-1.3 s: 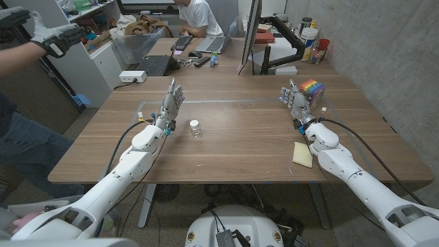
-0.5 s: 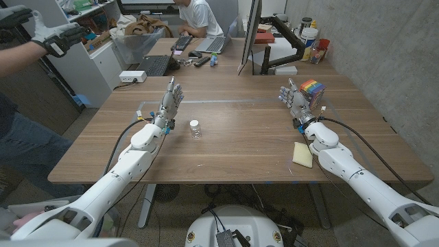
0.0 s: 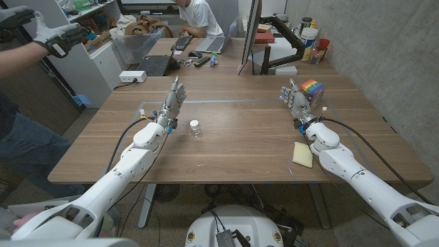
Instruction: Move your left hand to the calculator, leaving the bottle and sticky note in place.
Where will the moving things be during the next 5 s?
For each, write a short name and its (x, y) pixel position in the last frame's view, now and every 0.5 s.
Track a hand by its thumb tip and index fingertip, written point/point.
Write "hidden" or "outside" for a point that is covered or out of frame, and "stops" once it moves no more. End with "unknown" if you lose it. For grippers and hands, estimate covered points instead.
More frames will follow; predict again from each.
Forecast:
left robot hand: (178, 77)/(182, 84) (179, 77)/(182, 84) (179, 77)/(182, 83) (180, 78)/(182, 83) (178, 79)/(181, 84) (176, 81)/(178, 85) (174, 81)/(176, 85) (172, 83)/(173, 86) (169, 83)/(170, 86) (166, 84)/(167, 86) (164, 86)/(165, 88)
gloved human hand on the left: (25, 7)/(34, 11) (22, 6)/(31, 10) (19, 5)/(28, 9) (16, 4)/(25, 8) (11, 3)/(20, 8) (7, 2)/(17, 7) (4, 1)/(14, 6) (1, 1)/(10, 5) outside outside outside

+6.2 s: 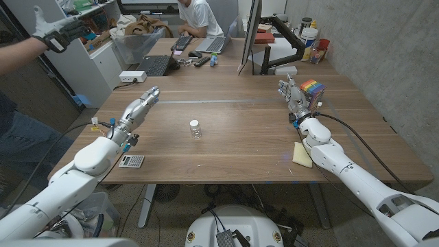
left robot hand: (157, 88)/(158, 89) (157, 92)/(154, 89) (156, 96)/(151, 89) (154, 97)/(149, 89) (154, 99)/(147, 90) (152, 104)/(145, 94) (152, 110)/(145, 99) (153, 116)/(146, 102) (152, 121)/(145, 106) (145, 128)/(137, 113) (139, 135)/(129, 117)

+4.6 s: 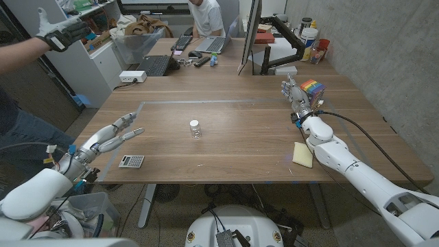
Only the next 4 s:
left robot hand: (143, 130)/(135, 114) (138, 137)/(128, 118) (133, 140)/(122, 121) (132, 141)/(121, 121) (133, 143)/(124, 123) (135, 144)/(127, 124) (136, 150)/(128, 130) (137, 152)/(129, 133) (138, 153)/(130, 134)

